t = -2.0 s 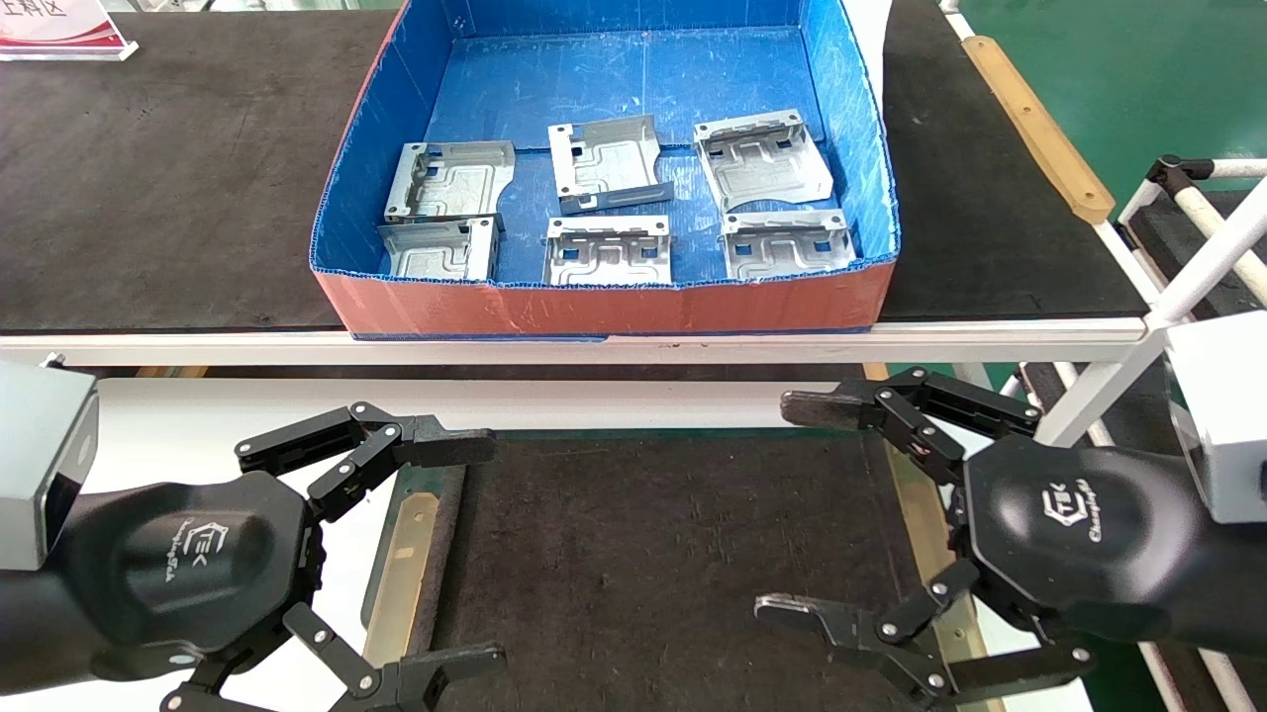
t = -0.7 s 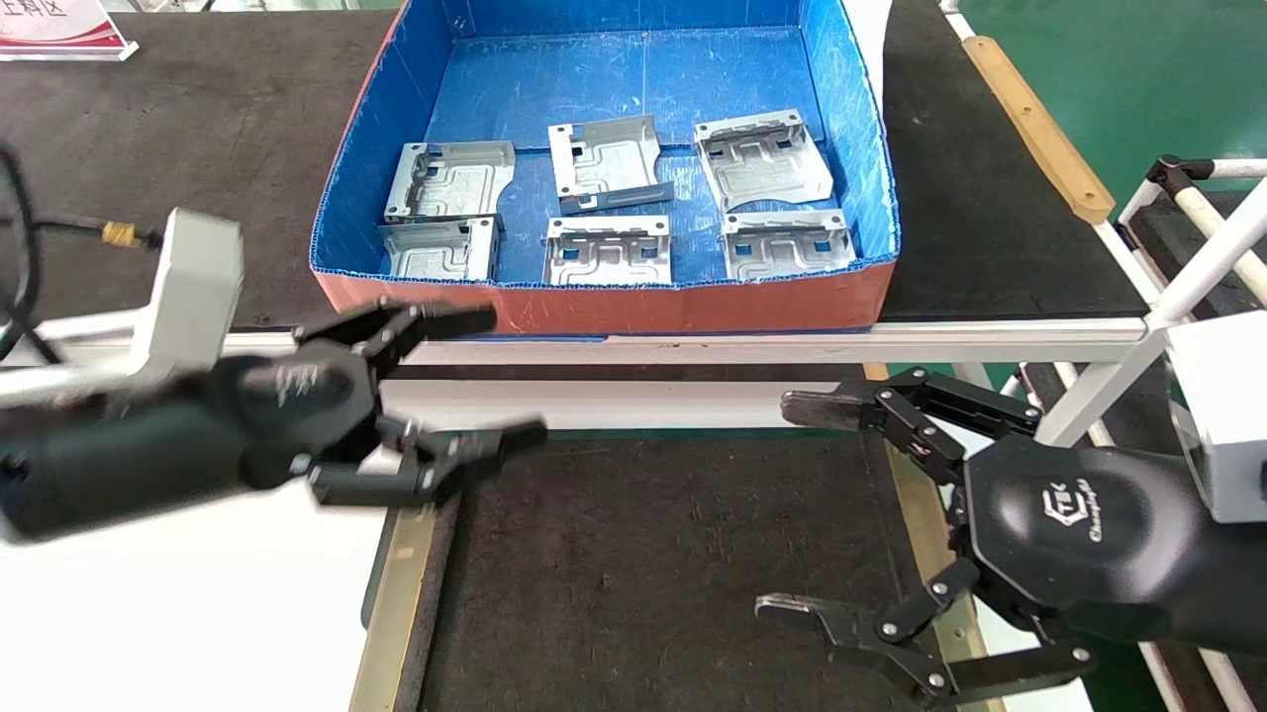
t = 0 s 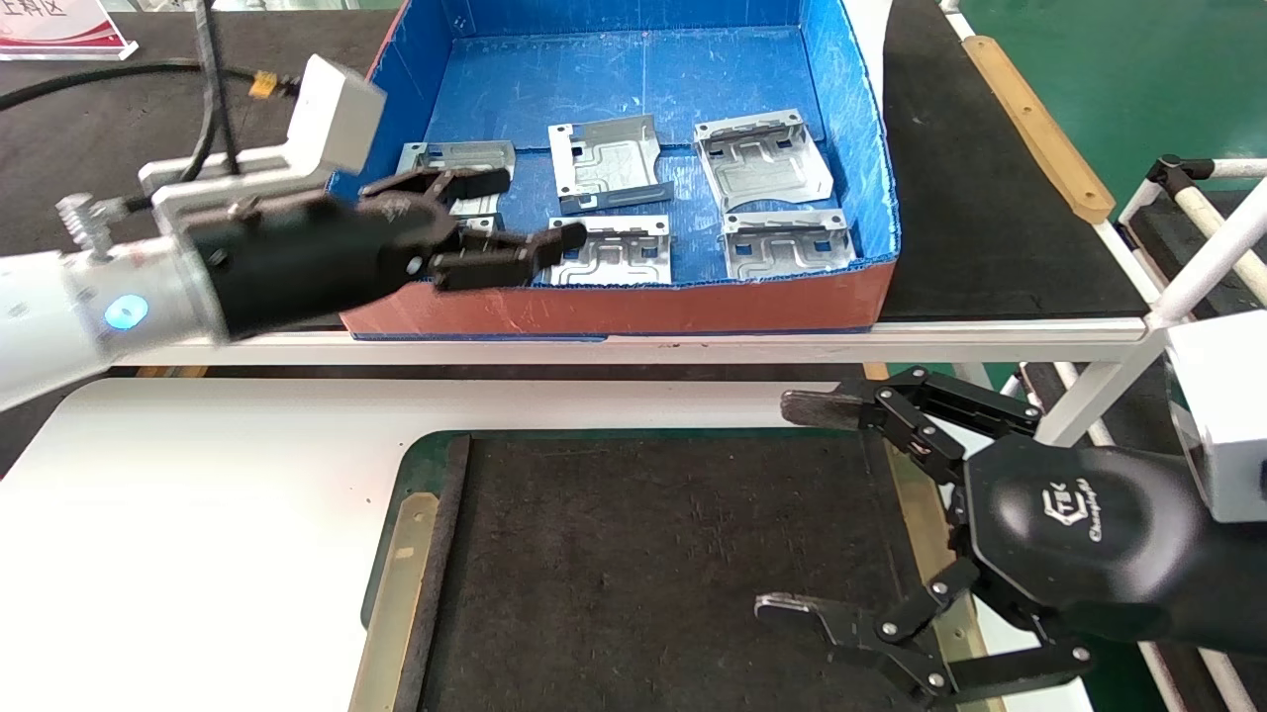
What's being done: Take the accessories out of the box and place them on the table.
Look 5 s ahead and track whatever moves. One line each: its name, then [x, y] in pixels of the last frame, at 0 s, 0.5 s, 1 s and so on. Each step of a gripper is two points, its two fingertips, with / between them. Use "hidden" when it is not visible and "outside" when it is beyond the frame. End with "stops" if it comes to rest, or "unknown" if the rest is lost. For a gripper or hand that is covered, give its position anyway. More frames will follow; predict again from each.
silver metal bracket: [608, 162] [608, 162] [608, 162] [608, 162] [610, 164] [616, 168] [613, 168] [601, 167] [589, 164] [576, 125] [580, 109]
robot's left gripper: [560, 231]/[502, 182] [570, 160]/[506, 126] [574, 150]/[509, 125] [575, 154]/[509, 133] [576, 164]/[511, 143] [569, 174]/[504, 152] [568, 174]/[510, 154] [560, 171]/[524, 158] [542, 161]/[529, 157] [527, 115]/[521, 114] [527, 53]/[523, 50]
robot's right gripper: [818, 579]/[826, 429] [818, 579]/[826, 429] [818, 579]/[826, 429] [818, 579]/[826, 429] [818, 579]/[826, 429] [818, 578]/[826, 429] [809, 565]/[817, 436] [794, 532]/[800, 459] [790, 504]/[792, 482] [790, 497]/[791, 489] [790, 509]/[793, 478]

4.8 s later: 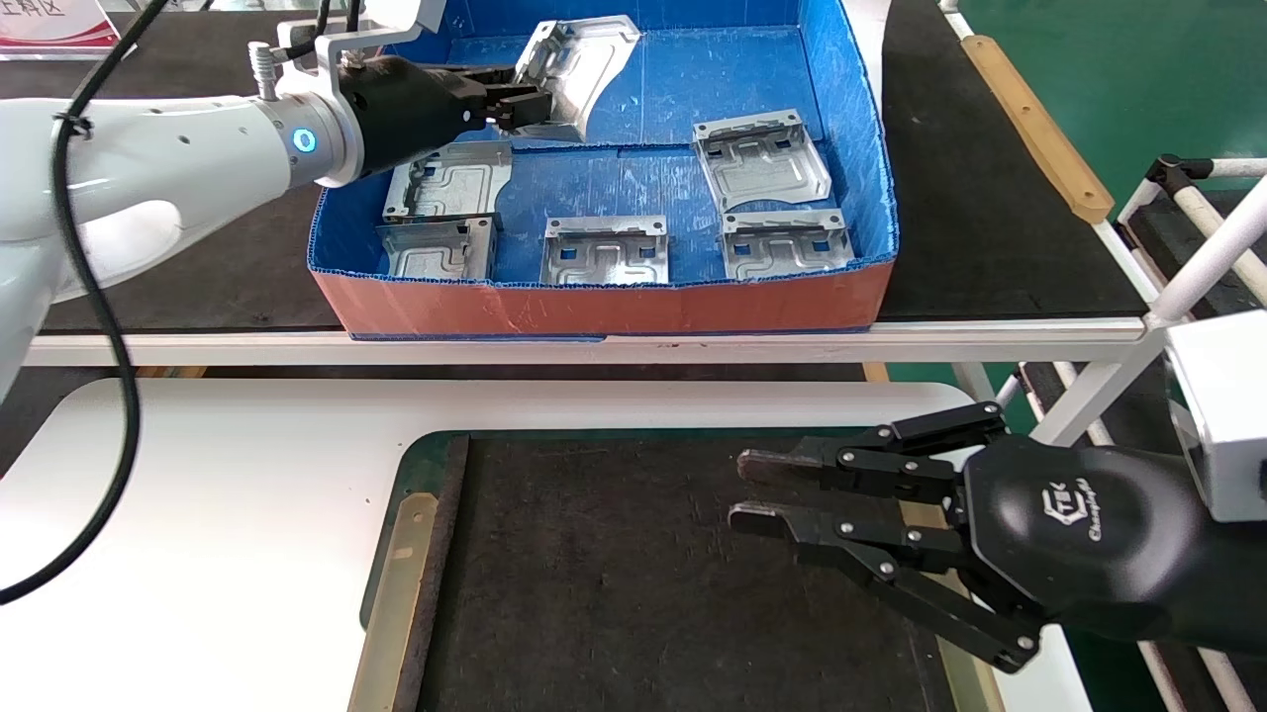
silver metal bracket: [570, 77] [595, 157] [597, 265] [627, 420] [692, 522] [785, 542] [816, 534] [816, 516] [819, 514] [813, 515] [804, 518]
robot's left gripper: [522, 71]/[519, 69] [546, 69]/[543, 66] [568, 180]/[566, 175] [608, 344]/[607, 338] [691, 442]/[691, 438] [772, 467]/[771, 462] [788, 456]/[788, 452] [785, 437]/[784, 433] [793, 448]/[792, 444] [793, 451]/[792, 445] [793, 461]/[790, 436]
robot's right gripper: [790, 501]/[791, 484] [793, 526]/[798, 463] [807, 561]/[815, 439] [817, 577]/[825, 429] stops

